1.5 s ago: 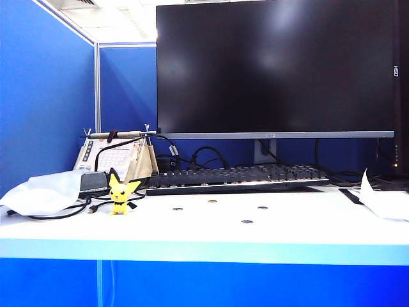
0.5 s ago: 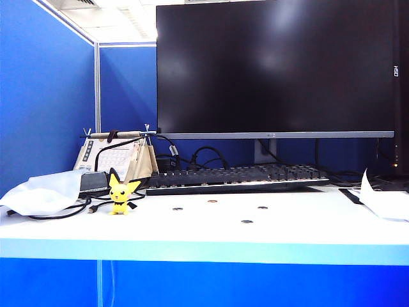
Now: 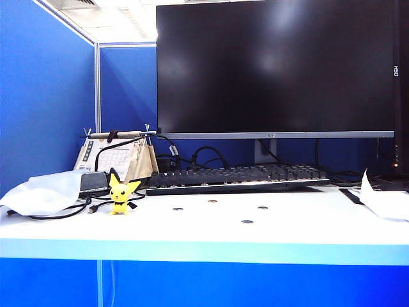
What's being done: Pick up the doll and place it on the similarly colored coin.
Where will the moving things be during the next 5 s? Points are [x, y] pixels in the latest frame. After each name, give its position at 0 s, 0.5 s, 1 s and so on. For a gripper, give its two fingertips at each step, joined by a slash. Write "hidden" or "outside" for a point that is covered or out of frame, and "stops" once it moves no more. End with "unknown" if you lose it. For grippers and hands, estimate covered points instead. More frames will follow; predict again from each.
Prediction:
robot's left gripper: outside outside outside outside [60, 86]/[61, 86] [84, 125]/[85, 125] [113, 135]/[115, 135] [109, 149]/[105, 163] [144, 152]/[139, 172] [128, 185]/[120, 201] [107, 190]/[101, 206]
robot's right gripper: outside outside [367, 36]/[368, 37] [360, 104]/[361, 104] [350, 97]/[350, 97] [328, 93]/[328, 94] [333, 100]/[334, 101] [335, 108]/[336, 108] [335, 115]/[336, 116] [332, 110]/[333, 110] [332, 109]/[333, 110]

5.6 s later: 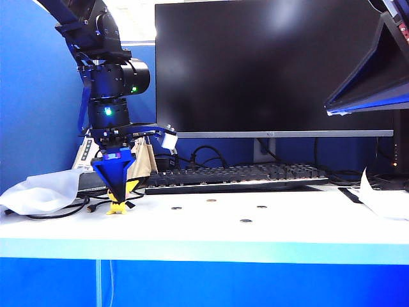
yellow Pichu doll: [120, 194] [120, 194] [120, 194] [120, 195] [121, 194] [136, 177] [161, 144] [188, 140] [198, 150] [206, 170] [215, 180]
robot's left gripper: [123, 185]/[121, 203] [119, 192]/[117, 207] [118, 195]/[116, 205] [119, 197]/[119, 202] [120, 198]/[120, 202] [131, 179]/[132, 184] [160, 143]/[163, 148] [192, 122]/[197, 126] [199, 153]/[204, 157] [206, 165]/[211, 170] [217, 184]/[222, 188]
robot's right gripper: [331, 108]/[332, 109] [331, 108]/[332, 109] [331, 108]/[332, 109] [331, 108]/[332, 109] [331, 108]/[332, 109] [333, 109]/[334, 110] [331, 108]/[332, 109] [334, 118]/[334, 118] [325, 96]/[326, 96] [324, 93]/[325, 94] [327, 101]/[328, 102]

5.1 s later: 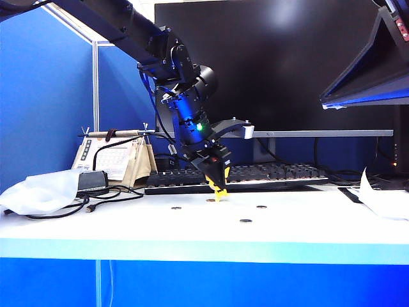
yellow Pichu doll: [218, 183] [202, 180] [195, 177] [203, 176] [209, 180] [212, 186] [236, 194] [235, 193] [235, 193] [237, 193] [242, 193]
robot's left gripper: [215, 184]/[221, 188] [207, 175]/[212, 180] [196, 177]/[201, 182] [202, 177]/[208, 181] [202, 185]/[207, 189] [198, 188]/[207, 195] [193, 185]/[206, 196] [216, 155]/[235, 163] [236, 174]/[255, 185] [234, 184]/[252, 195] [238, 191]/[241, 193]

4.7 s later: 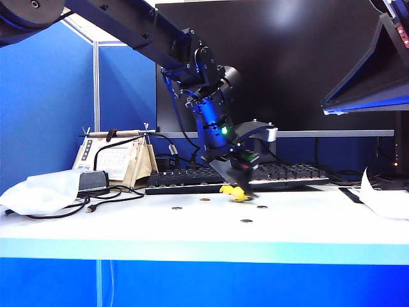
yellow Pichu doll: [238, 193] [245, 194] [234, 194] [212, 194] [200, 194] stops
robot's left gripper: [233, 187]/[248, 197] [238, 191]/[241, 193] [236, 192]/[237, 193] [204, 167]/[204, 168] [197, 146]/[217, 153] [171, 19]/[191, 15] outside outside outside outside/[7, 60] outside
robot's right gripper: [328, 107]/[329, 108] [328, 107]/[329, 108] [328, 107]/[329, 108] [328, 102]/[329, 103] [329, 100]/[330, 100] outside outside outside outside outside outside

